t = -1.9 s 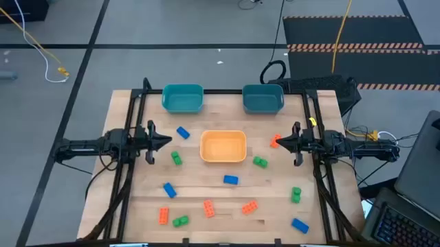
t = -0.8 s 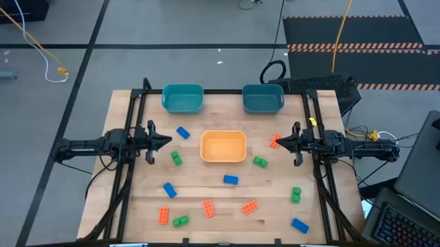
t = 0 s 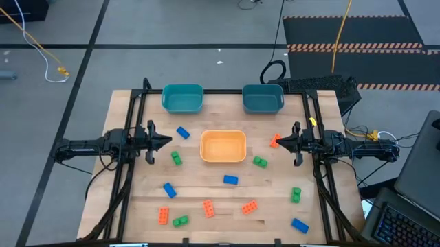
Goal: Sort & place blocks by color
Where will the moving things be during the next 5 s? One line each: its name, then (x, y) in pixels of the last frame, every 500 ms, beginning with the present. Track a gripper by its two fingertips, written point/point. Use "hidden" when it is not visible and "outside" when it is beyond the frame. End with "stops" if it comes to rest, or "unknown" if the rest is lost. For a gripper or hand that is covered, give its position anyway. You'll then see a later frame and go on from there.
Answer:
robot's left gripper: (173, 139)/(173, 140) (173, 139)/(173, 140) (173, 139)/(173, 140) (173, 139)/(173, 140) (171, 133)/(172, 141) (174, 126)/(179, 139) (178, 116)/(184, 129) (180, 120)/(182, 133) (187, 118)/(184, 132) (186, 125)/(183, 139) (185, 126)/(180, 138)
robot's right gripper: (275, 142)/(275, 142) (275, 142)/(275, 142) (275, 142)/(275, 142) (275, 142)/(275, 142) (276, 139)/(276, 139) (282, 126)/(283, 123) (288, 117)/(297, 106) (272, 121)/(280, 111) (266, 132)/(271, 121) (268, 128)/(273, 117) (268, 126)/(275, 115)

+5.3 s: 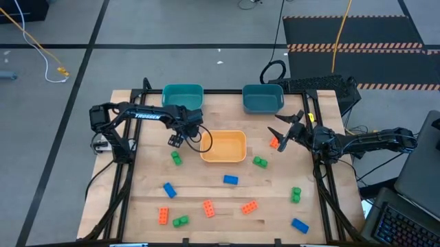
robot's left gripper: (185, 125)/(180, 138) (185, 126)/(179, 138) (183, 132)/(180, 138) (183, 124)/(181, 129) (188, 101)/(187, 107) (178, 85)/(179, 91) (177, 88)/(178, 93) (179, 89)/(180, 95) (177, 92)/(179, 106) (178, 129)/(177, 142) (169, 146)/(164, 156)

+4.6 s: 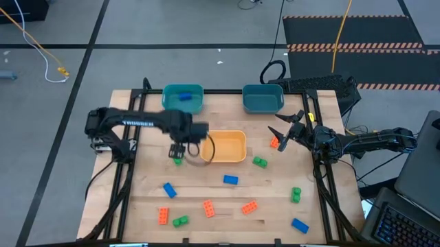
green block: (177, 158) hidden hidden hidden hidden hidden (222, 153) stops
robot's left gripper: (182, 135)/(179, 147) (174, 147)/(169, 157) (176, 151)/(169, 159) (175, 157)/(172, 161) (201, 152)/(199, 157) (217, 136)/(217, 143) (226, 125)/(228, 143) (252, 110)/(253, 124) (246, 107)/(247, 120) (226, 111)/(228, 124) (215, 120)/(216, 134)
robot's right gripper: (268, 126)/(275, 115) (268, 127)/(274, 116) (268, 127)/(274, 117) (268, 128)/(274, 117) (268, 128)/(274, 117) (268, 128)/(274, 117) (267, 129)/(274, 119) (271, 125)/(280, 117) (274, 136)/(285, 132) (270, 139)/(281, 137) (273, 141)/(284, 139)

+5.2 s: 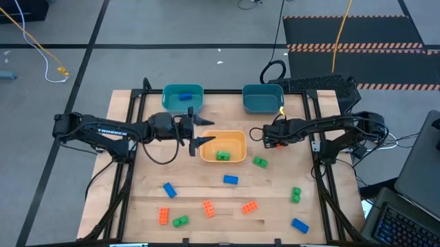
orange block: (278, 141) hidden hidden (274, 94) hidden (266, 104) stops
green block: (260, 162) (260, 162) (260, 162) (260, 162) (260, 162) (260, 162) (260, 162) (260, 162) hidden (252, 160) (242, 153)
robot's left gripper: (215, 124)/(216, 137) (214, 127)/(215, 140) (213, 124)/(215, 138) (214, 124)/(216, 137) (214, 122)/(216, 135) (212, 112)/(216, 125) (212, 110)/(216, 121) stops
robot's right gripper: (275, 141)/(285, 138) (269, 138)/(273, 136) (264, 108)/(268, 105) (272, 96)/(278, 93) (260, 100)/(271, 94) (252, 139)/(256, 129) (258, 159)/(262, 148) (258, 166)/(262, 154) (259, 165)/(261, 160) (254, 166)/(255, 161) (242, 155)/(242, 150)

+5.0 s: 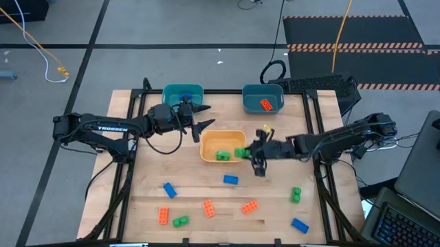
green block: (242, 153) (232, 142) (232, 145) (235, 148) stops
robot's left gripper: (211, 107)/(215, 120) (210, 108)/(214, 120) (210, 109)/(214, 120) (212, 113)/(216, 125) (212, 140)/(213, 153) (187, 151)/(187, 165) (174, 173)/(168, 185) (173, 180)/(163, 192) (172, 184)/(166, 189) (173, 172)/(173, 173) (182, 155)/(182, 156)
robot's right gripper: (242, 155)/(242, 150) (230, 146)/(231, 141) (228, 146)/(233, 130) (227, 150)/(231, 134) (224, 152)/(225, 134) (223, 150)/(224, 131) (231, 148)/(232, 129) (236, 145)/(237, 126) (239, 147)/(240, 129) (249, 149)/(251, 132) (252, 152)/(255, 136)

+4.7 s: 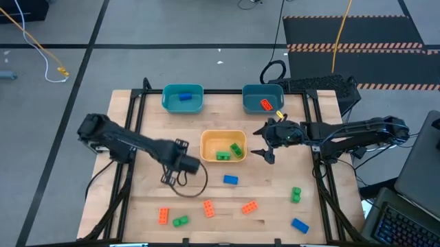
robot's left gripper: (178, 163)/(178, 163) (184, 156)/(182, 161) (192, 152)/(188, 165) (187, 160)/(185, 166) (182, 142)/(181, 146) (176, 102)/(177, 107) (174, 96)/(176, 105) (188, 112)/(191, 124) (197, 129)/(201, 141) (200, 139)/(205, 152) (202, 147)/(206, 160)
robot's right gripper: (251, 151)/(253, 134) (253, 152)/(256, 137) (253, 152)/(256, 137) (255, 153)/(259, 138) (255, 153)/(259, 138) (254, 152)/(257, 137) (254, 151)/(257, 136) (256, 152)/(261, 137) (255, 145)/(263, 131) (248, 140)/(257, 128) (247, 138)/(256, 126)

